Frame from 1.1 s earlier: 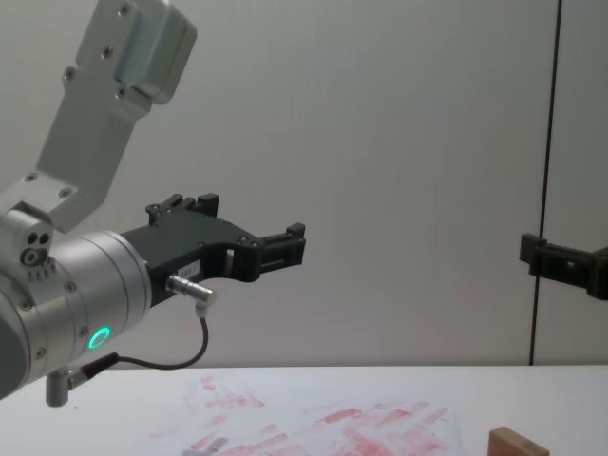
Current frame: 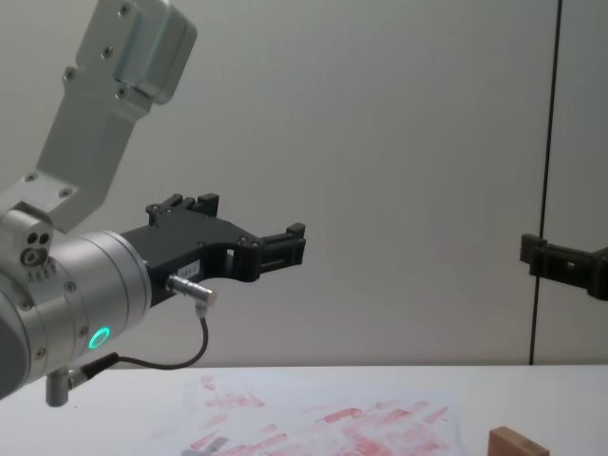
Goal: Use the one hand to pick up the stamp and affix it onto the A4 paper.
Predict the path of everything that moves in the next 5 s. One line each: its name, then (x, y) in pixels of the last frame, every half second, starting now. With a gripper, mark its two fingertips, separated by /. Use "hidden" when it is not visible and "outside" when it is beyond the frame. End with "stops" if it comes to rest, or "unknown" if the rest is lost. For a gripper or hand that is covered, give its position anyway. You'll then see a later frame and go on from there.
wooden block stamp: (517, 454) (517, 454) (517, 454) (517, 454) (517, 454) (517, 454) (513, 454) (508, 452) (463, 423) (392, 375) (357, 428)
robot's right gripper: (528, 254)/outside (580, 304)/outside (602, 388)/outside (566, 452)/outside outside/(585, 438) outside/(549, 445) outside/(525, 454) outside (461, 412)/(475, 404) (374, 369)/(389, 362) (350, 442)/(364, 433)

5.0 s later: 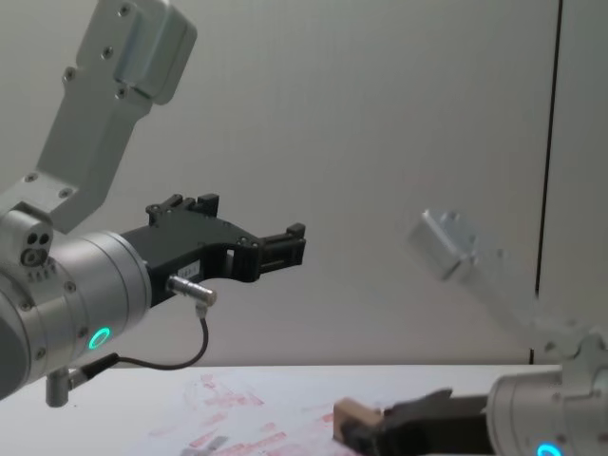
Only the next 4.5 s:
wooden block stamp: (357, 428) (346, 454) (347, 454) (415, 410) (481, 385) (518, 429) (512, 450) (500, 454) stops
robot's right gripper: (350, 442)/(364, 433) outside outside (381, 368)/(396, 362) (478, 396)/(492, 389) (514, 444)/(528, 436) outside outside/(508, 453) outside/(517, 445) outside/(519, 444)

